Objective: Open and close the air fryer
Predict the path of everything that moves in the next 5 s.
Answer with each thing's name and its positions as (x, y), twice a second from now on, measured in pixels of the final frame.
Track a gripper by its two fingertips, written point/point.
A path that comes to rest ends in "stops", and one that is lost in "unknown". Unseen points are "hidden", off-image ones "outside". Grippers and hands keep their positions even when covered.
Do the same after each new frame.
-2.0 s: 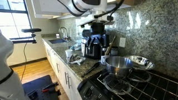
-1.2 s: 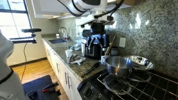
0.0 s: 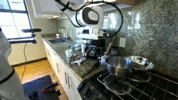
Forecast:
gripper: (98, 62)/(87, 59) (97, 62)/(87, 59) (92, 58)/(83, 56) (86, 55)/(77, 53) (83, 52)/(75, 50) (83, 52)/(75, 50) (87, 55)/(79, 53) (88, 54)/(81, 53) (87, 52)/(80, 51) (88, 52)/(81, 51) (89, 52)/(82, 51)

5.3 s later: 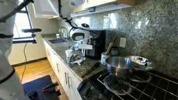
gripper: (89, 52)/(82, 51) (89, 53)/(82, 52) (89, 54)/(82, 53) (90, 54)/(84, 54) (90, 54)/(84, 54) (90, 55)/(84, 54) stops

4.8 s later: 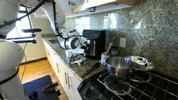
gripper: (89, 55)/(83, 55) (88, 55)/(83, 55) (87, 55)/(84, 55) (87, 55)/(84, 55) (87, 55)/(84, 55) (87, 56)/(84, 56) (85, 62)/(82, 62) (87, 62)/(82, 62) (88, 57)/(82, 57) (87, 55)/(81, 55) (88, 51)/(82, 51)

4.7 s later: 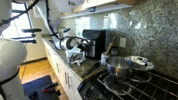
gripper: (88, 53)/(82, 53) (88, 52)/(83, 52) (87, 54)/(84, 54) (87, 54)/(84, 54) (87, 54)/(84, 54) (85, 54)/(83, 54) (85, 54)/(82, 54) (84, 56)/(82, 55) (84, 56)/(81, 56) (84, 57)/(81, 57) (83, 58)/(81, 58)

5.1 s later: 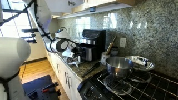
gripper: (83, 58)/(80, 58) (83, 58)/(80, 58) (83, 58)/(80, 57) (84, 56)/(82, 56) (85, 53)/(82, 53) (87, 52)/(84, 52) (87, 52)/(84, 52) (87, 52)/(83, 52) (87, 52)/(81, 53) (90, 53)/(84, 53) (88, 54)/(82, 54)

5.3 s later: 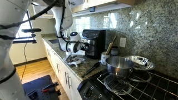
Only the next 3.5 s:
gripper: (87, 54)/(80, 54) (86, 53)/(79, 53) (86, 53)/(79, 53) (88, 50)/(81, 50) (92, 46)/(85, 46) (96, 44)/(89, 44) (97, 44)/(89, 44) unknown

